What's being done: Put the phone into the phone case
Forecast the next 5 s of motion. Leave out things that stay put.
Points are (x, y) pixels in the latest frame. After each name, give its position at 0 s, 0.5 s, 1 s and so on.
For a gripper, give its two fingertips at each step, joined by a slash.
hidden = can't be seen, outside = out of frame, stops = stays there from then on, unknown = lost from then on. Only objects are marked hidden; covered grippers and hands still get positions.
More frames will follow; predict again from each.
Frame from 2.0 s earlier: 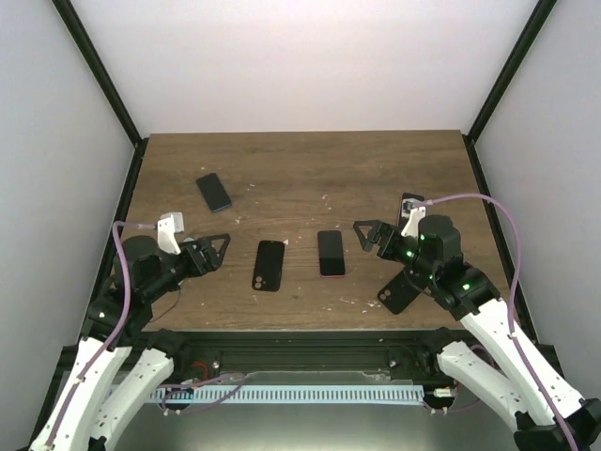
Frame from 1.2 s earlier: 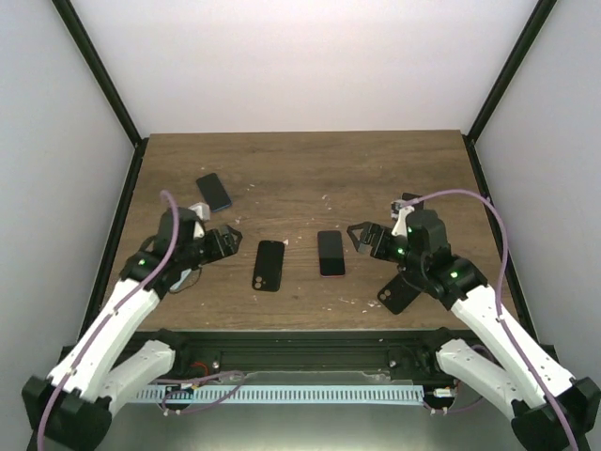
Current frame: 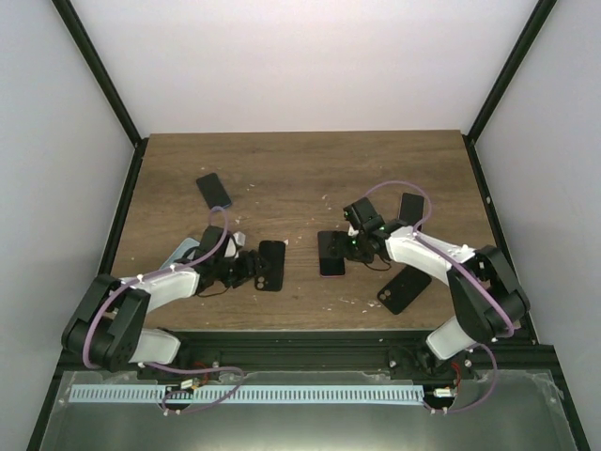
pink-edged phone: (331, 253) (331, 253) (331, 253) (333, 254) (341, 261) (350, 270) (351, 273) (332, 268) (307, 269) (298, 275) (297, 277)
black phone case: (270, 266) (284, 268) (284, 268) (284, 268) (285, 268) (288, 270) (298, 278) stops
robot's left gripper: (257, 273)/(270, 265) (276, 281)/(289, 273) (253, 275)/(274, 266) (242, 269)/(261, 259) (253, 255)/(271, 246) (261, 245)/(279, 238) (285, 252)/(300, 245) (271, 257)/(293, 246) (241, 264)/(262, 252) (240, 272)/(258, 260) (241, 275)/(258, 263)
robot's right gripper: (327, 250)/(350, 254) (320, 244)/(346, 247) (315, 251)/(343, 251) (319, 251)/(344, 250) (330, 260)/(355, 259) (338, 266)/(363, 266) (339, 271)/(365, 271) (318, 260)/(342, 261) (294, 270)/(316, 268) (284, 272)/(305, 271) (282, 276)/(304, 275)

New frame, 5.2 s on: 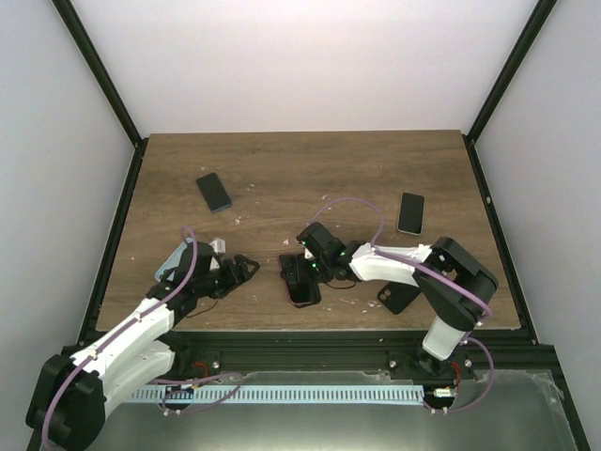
robot's left gripper: (241, 277)/(258, 265) (242, 277)/(259, 265) (243, 279)/(259, 267) (254, 280)/(265, 273) (269, 284)/(278, 278) (272, 283)/(279, 279) (274, 282)/(280, 278) (278, 282)/(283, 279) (284, 283)/(286, 281) (285, 282)/(288, 280) (284, 271)/(290, 269)
robot's right gripper: (282, 276)/(304, 275) (284, 275)/(307, 274) (283, 275)/(309, 274) (296, 269)/(314, 267) (312, 275)/(323, 276) (308, 279)/(314, 280) (305, 282)/(311, 283) (306, 286)/(312, 287) (306, 286)/(312, 287) (306, 287)/(312, 288) (309, 279)/(315, 280)

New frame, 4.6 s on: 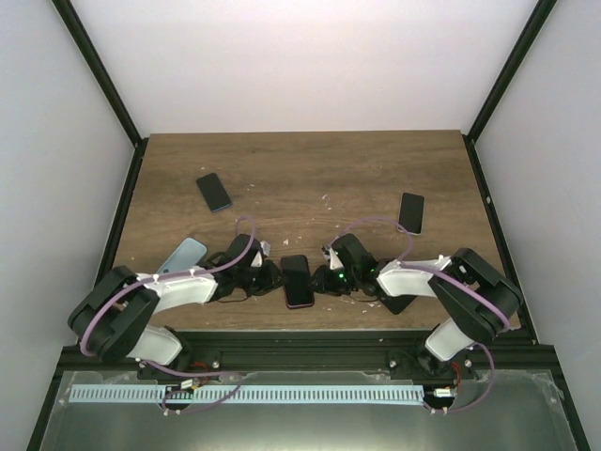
robot's left gripper: (284, 282)/(288, 280) (285, 270)/(291, 268) (282, 269)/(292, 266) (281, 270)/(287, 268) (285, 270)/(287, 270) (284, 272)/(290, 269) (281, 281)/(288, 278) (282, 286)/(287, 284) (282, 288)/(286, 287) (283, 287)/(285, 286) (278, 285)/(280, 285)
robot's right gripper: (306, 286)/(312, 287) (308, 278)/(314, 279) (306, 277)/(313, 277) (306, 276)/(313, 277) (305, 275)/(311, 276) (304, 275)/(311, 275) (307, 281)/(316, 283) (303, 280)/(312, 283) (307, 277)/(317, 280) (302, 280)/(312, 284) (297, 278)/(306, 284)

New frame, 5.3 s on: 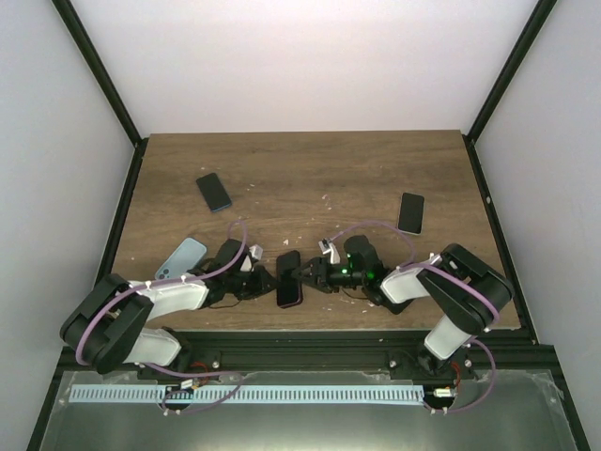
pink-edged phone: (288, 278) (291, 278) (289, 273) (288, 267) (290, 261) (292, 255) (293, 249) (292, 246) stops
black phone case: (289, 279) (291, 279) (290, 274) (289, 268) (290, 261) (292, 255) (293, 249) (292, 246) (291, 245) stops
robot's left gripper: (277, 285)/(279, 284) (277, 286)/(279, 285) (268, 277)/(278, 272) (264, 256)/(272, 253) (271, 253)/(271, 253) (273, 252)/(273, 252) (274, 259)/(274, 255) (278, 262)/(277, 260) stops
robot's right gripper: (292, 274)/(300, 280) (295, 281)/(300, 285) (297, 279)/(299, 280) (300, 271)/(300, 270) (301, 273)/(300, 273) (301, 276)/(301, 275) (305, 258)/(305, 258) (303, 252)/(303, 252) stops

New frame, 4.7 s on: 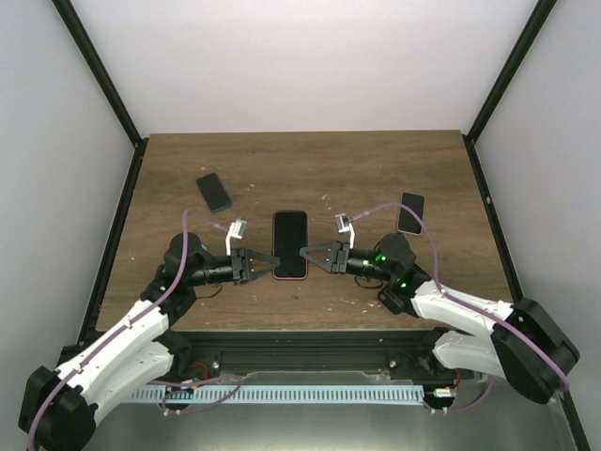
pink-edged phone: (290, 245) (289, 241) (289, 238) (290, 241) (291, 250) (293, 258) (294, 273) (295, 280) (301, 261) (306, 246) (309, 247)
black phone case: (290, 245) (289, 241) (289, 238) (290, 241) (291, 250) (293, 258) (294, 273) (295, 280) (301, 261) (306, 246) (309, 247)
robot's left gripper: (279, 263)/(279, 262) (278, 260)/(278, 260) (278, 254)/(278, 254) (279, 258)/(280, 258) (281, 271)/(281, 271) (278, 269)/(280, 270) (278, 255)/(282, 255) (281, 250)/(281, 250) (274, 251)/(281, 250) (277, 269)/(281, 264) (286, 267)/(287, 266)
robot's right gripper: (300, 251)/(301, 252) (299, 255)/(301, 256) (299, 264)/(300, 265) (301, 264)/(305, 266) (300, 244)/(306, 245) (304, 246)/(305, 246) (302, 266)/(302, 266) (302, 268)/(302, 268) (310, 250)/(311, 250) (320, 235)/(321, 236) (322, 237)/(323, 238)

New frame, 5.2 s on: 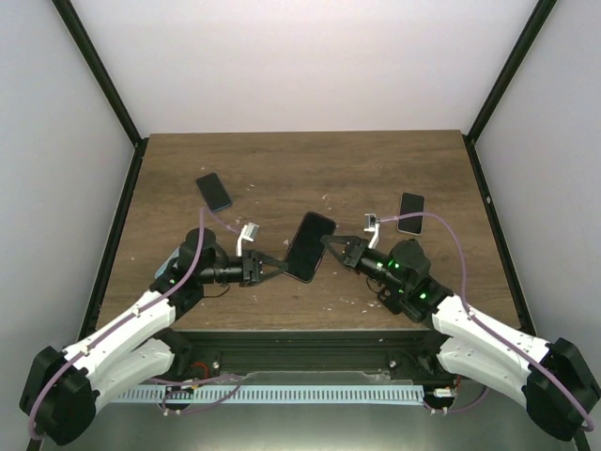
pink-edged phone: (310, 247) (313, 252) (313, 242) (320, 238) (323, 236) stops
black phone case: (310, 247) (313, 252) (313, 243) (320, 239) stops
black phone case: (404, 288) (404, 288) (404, 288) (404, 288) (404, 288) (404, 288) (404, 288) (404, 288) (404, 288) (403, 289) (378, 284)
robot's left gripper: (286, 267)/(287, 266) (278, 263)/(286, 259) (254, 255)/(276, 254) (243, 253)/(267, 258) (238, 255)/(264, 260) (235, 253)/(261, 259) (233, 252)/(259, 258) (233, 252)/(259, 258) (233, 252)/(259, 258) (232, 252)/(259, 257) (228, 250)/(256, 252)
robot's right gripper: (322, 239)/(323, 240) (325, 242)/(326, 243) (322, 232)/(324, 233) (328, 226)/(330, 227) (328, 220)/(333, 223) (339, 214)/(353, 225) (373, 243)/(383, 255) (392, 268)/(397, 274) (396, 271)/(400, 277) (396, 278)/(396, 278) (376, 271)/(376, 271)

